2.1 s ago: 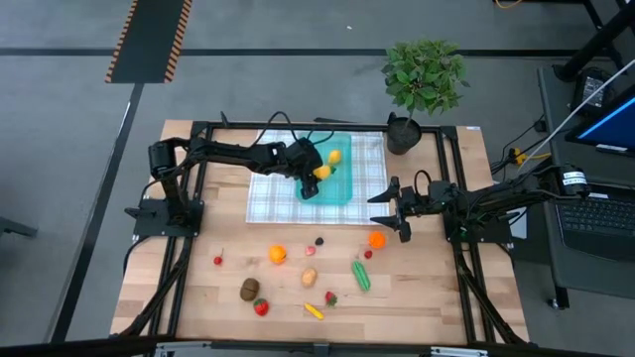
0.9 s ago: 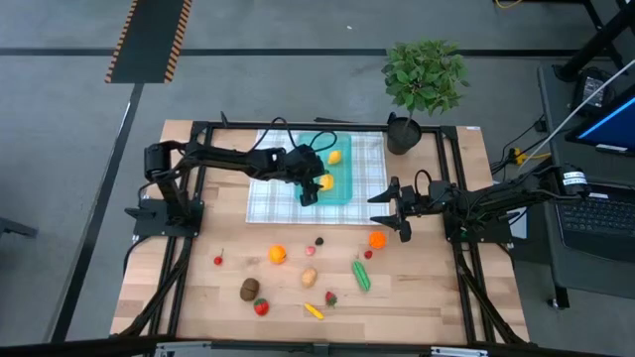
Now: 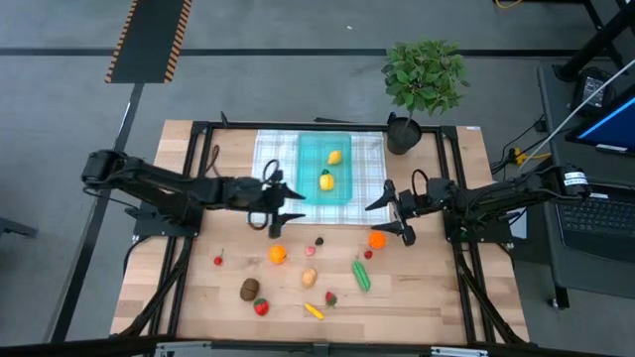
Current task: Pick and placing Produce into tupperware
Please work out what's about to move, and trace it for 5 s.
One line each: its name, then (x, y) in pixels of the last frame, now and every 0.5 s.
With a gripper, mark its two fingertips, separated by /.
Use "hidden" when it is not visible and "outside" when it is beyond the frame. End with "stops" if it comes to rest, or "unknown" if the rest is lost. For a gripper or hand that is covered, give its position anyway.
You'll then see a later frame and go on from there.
robot's left gripper: (304, 200)/(304, 215) (288, 206)/(288, 222) (281, 206)/(282, 221) stops
robot's right gripper: (371, 228)/(365, 210) (371, 228)/(365, 210) (372, 237)/(367, 220) (383, 239)/(380, 222) (381, 244)/(380, 228) (381, 252)/(379, 235) (377, 254)/(375, 238) (374, 255)/(372, 239) stops

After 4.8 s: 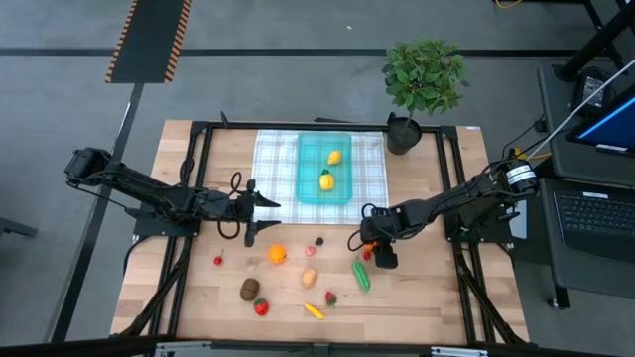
dark orange tangerine: (369, 242) (369, 242) (368, 242) (368, 242) (367, 242) (364, 242) (359, 241) (355, 241) stops
robot's right gripper: (372, 253)/(371, 241) (372, 252)/(371, 242) (371, 253)/(371, 242) (370, 250)/(370, 239) (370, 249)/(370, 238) (367, 249)/(367, 238) (366, 249)/(366, 238) (359, 250)/(360, 239) stops

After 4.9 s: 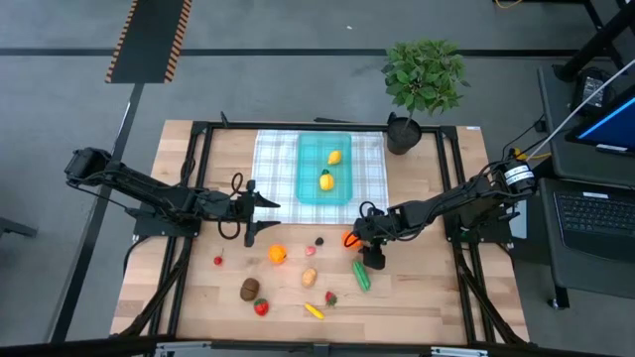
robot's right gripper: (359, 252)/(361, 237) (358, 255)/(360, 234) (363, 246)/(365, 224) (363, 247)/(364, 224) (364, 249)/(372, 230) (357, 246)/(369, 232) (352, 241)/(363, 235) (354, 240)/(365, 235) (354, 239)/(365, 235) (349, 241)/(361, 238) (341, 238)/(354, 235)

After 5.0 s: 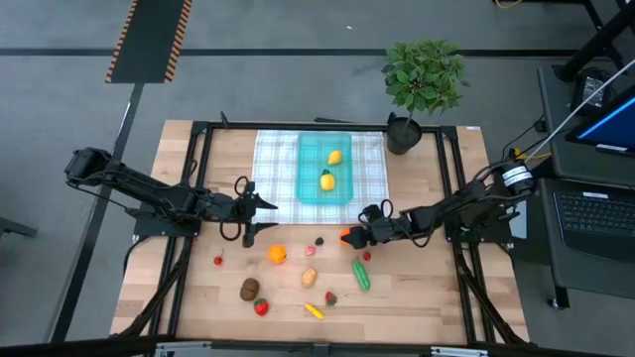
dark orange tangerine: (349, 237) (348, 237) (347, 237) (343, 235) (335, 229) (335, 212) (334, 201) (334, 200) (335, 198) (338, 183) (336, 159)
robot's right gripper: (341, 238)/(354, 235) (341, 238)/(354, 235) (345, 238)/(352, 236) (343, 238)/(348, 237) (333, 227)/(336, 225) (334, 209)/(335, 201) (333, 205)/(335, 195) (333, 206)/(335, 196) (333, 206)/(335, 196) (337, 186)/(340, 177) (332, 165)/(336, 157)

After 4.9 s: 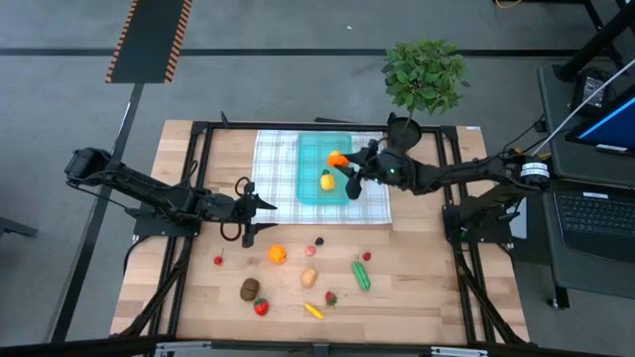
dark orange tangerine: (338, 161) (327, 152) (328, 154) (330, 158) (323, 160) (316, 162) stops
robot's right gripper: (335, 165)/(339, 158) (323, 153)/(326, 145) (331, 163)/(333, 155) (326, 163)/(328, 154) (317, 162)/(319, 154) (311, 162)/(314, 152) (312, 161)/(317, 147) (318, 171)/(321, 155) (349, 198)/(351, 178) (354, 209)/(354, 190) (354, 209)/(354, 190)

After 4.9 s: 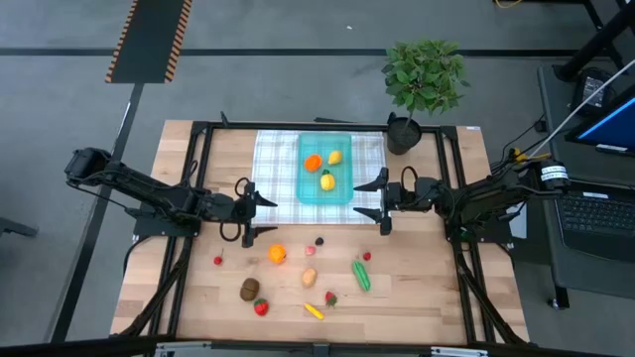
robot's left gripper: (278, 206)/(278, 227) (272, 207)/(276, 228) (271, 227)/(278, 248) (265, 237)/(278, 254) (265, 245)/(278, 261) (269, 244)/(281, 261) (269, 238)/(283, 252) (273, 248)/(285, 263) stops

